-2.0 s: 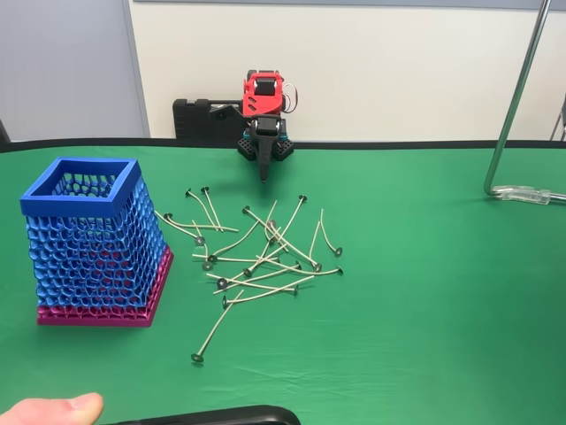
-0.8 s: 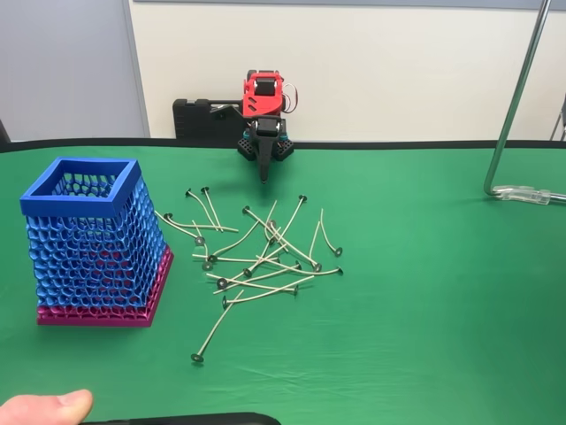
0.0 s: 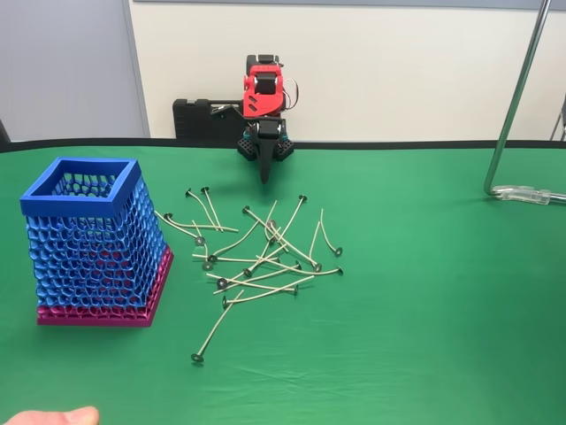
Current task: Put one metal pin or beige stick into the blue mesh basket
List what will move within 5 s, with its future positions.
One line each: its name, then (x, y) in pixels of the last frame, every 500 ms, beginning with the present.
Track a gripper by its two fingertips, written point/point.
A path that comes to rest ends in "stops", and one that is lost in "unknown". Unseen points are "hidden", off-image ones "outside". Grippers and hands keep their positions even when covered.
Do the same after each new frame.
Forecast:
gripper: (264, 183)/(264, 183) (260, 172)/(260, 172) (252, 178)/(252, 178) (241, 188)/(241, 188) (237, 193)/(237, 193) (238, 200)/(242, 202) (245, 206)/(251, 208) (245, 206)/(250, 208) (243, 205)/(248, 207) (241, 208)/(247, 210) (240, 210)/(245, 212)

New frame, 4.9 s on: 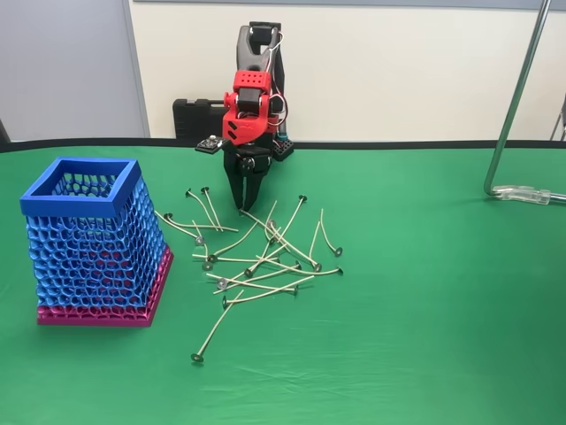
beige wick with metal base: (264, 227) (263, 219) (260, 212) (239, 178) (213, 148) (180, 129) (145, 114) (126, 120) (106, 94) (94, 82) (100, 101)
beige wick with metal base: (293, 245) (294, 227) stops
gripper: (240, 210)/(246, 212) (237, 210)/(237, 210) (237, 203)/(237, 203) (231, 180)/(231, 180) (205, 149)/(205, 149) (178, 135)/(178, 135) (149, 126)/(149, 126) (132, 136)/(132, 136) (112, 113)/(112, 113) (98, 108)/(98, 108) (111, 140)/(111, 140)

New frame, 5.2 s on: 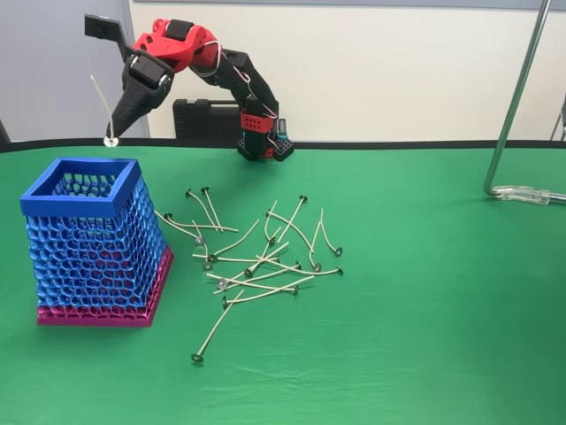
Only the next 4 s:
beige wick with metal base: (104, 112) (85, 104) (104, 265) stops
gripper: (107, 137)/(107, 137) (90, 132)/(90, 132) (79, 126)/(75, 111) (121, 118)/(120, 108) (207, 120)/(207, 120) (246, 134)/(246, 134) (253, 166)/(253, 166) (259, 183)/(259, 183) (259, 182)/(259, 182)

